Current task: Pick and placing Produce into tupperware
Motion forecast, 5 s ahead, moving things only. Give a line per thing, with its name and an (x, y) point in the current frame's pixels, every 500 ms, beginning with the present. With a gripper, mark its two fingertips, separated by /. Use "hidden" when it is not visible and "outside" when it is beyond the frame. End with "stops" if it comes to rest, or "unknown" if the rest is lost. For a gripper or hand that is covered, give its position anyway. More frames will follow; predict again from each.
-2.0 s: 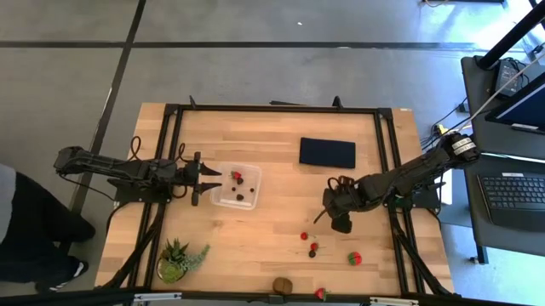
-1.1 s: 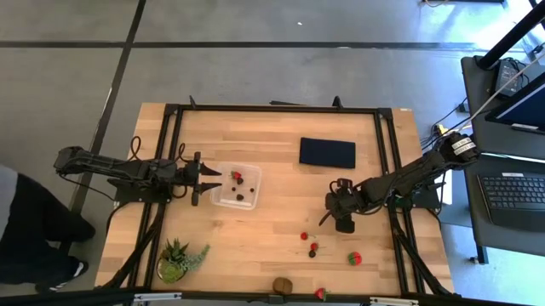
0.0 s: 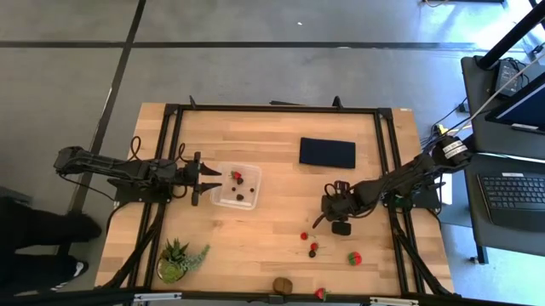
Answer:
robot's right gripper: (331, 213)/(331, 207) (279, 186)/(280, 180) (239, 177)/(239, 170) (236, 190)/(236, 184) (235, 191)/(235, 182) (235, 187)/(236, 172) (289, 211)/(286, 195) (302, 233)/(302, 217) (306, 241)/(307, 225) stops

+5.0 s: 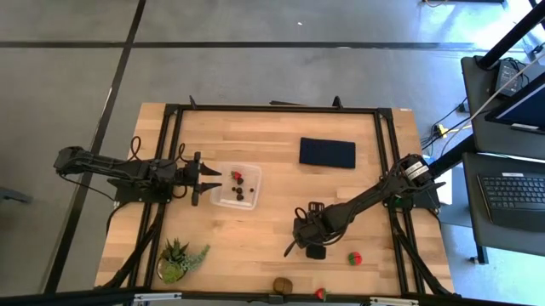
robot's right gripper: (308, 239)/(308, 226) (304, 240)/(307, 227) (299, 241)/(303, 229) (300, 241)/(303, 229) (302, 236)/(303, 231) (301, 236)/(302, 232) (281, 218)/(281, 213) (247, 189)/(247, 184) (243, 188)/(244, 183) (243, 190)/(244, 182) (239, 188)/(241, 175)

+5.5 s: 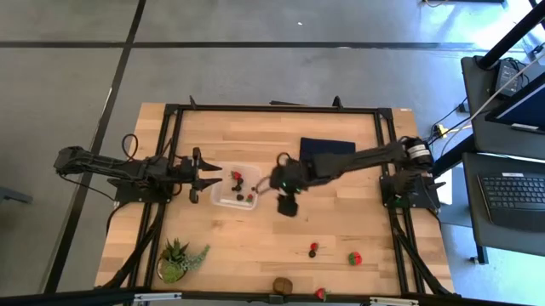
robot's right gripper: (277, 199)/(279, 186) (304, 233)/(304, 218) (311, 248)/(312, 233) (312, 256)/(312, 241) (313, 248)/(315, 234) (315, 249)/(317, 235) (314, 250)/(315, 236) (315, 253)/(317, 239) (315, 249)/(316, 242) (313, 244)/(314, 238) (272, 208)/(272, 203)

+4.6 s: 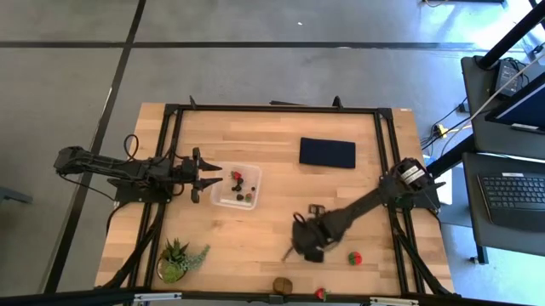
robot's right gripper: (308, 238)/(309, 232) (260, 200)/(259, 195) (238, 188)/(238, 187) (237, 184)/(237, 183) (281, 190)/(281, 189) (297, 215)/(300, 205) (308, 250)/(311, 235) (307, 267)/(309, 254) (314, 261)/(315, 248) stops

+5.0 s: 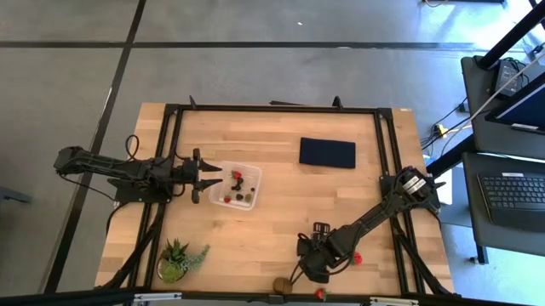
robot's right gripper: (314, 261)/(315, 249) (315, 258)/(316, 250) (308, 256)/(309, 249) (248, 218)/(248, 211) (240, 182)/(242, 175) (241, 188)/(243, 182) (240, 190)/(243, 182) (227, 192)/(231, 176) (267, 217)/(270, 198) (306, 270)/(313, 250) (332, 272)/(341, 254)

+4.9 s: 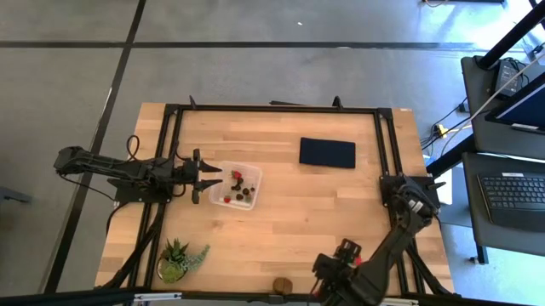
robot's right gripper: (326, 275)/(335, 257) (343, 259)/(352, 243) (348, 260)/(353, 243) (354, 267)/(353, 248) (359, 270)/(355, 251) (358, 269)/(355, 251) (358, 269)/(355, 251) (357, 272)/(354, 253) (357, 268)/(354, 250) (356, 266)/(354, 253) (352, 263)/(352, 252)

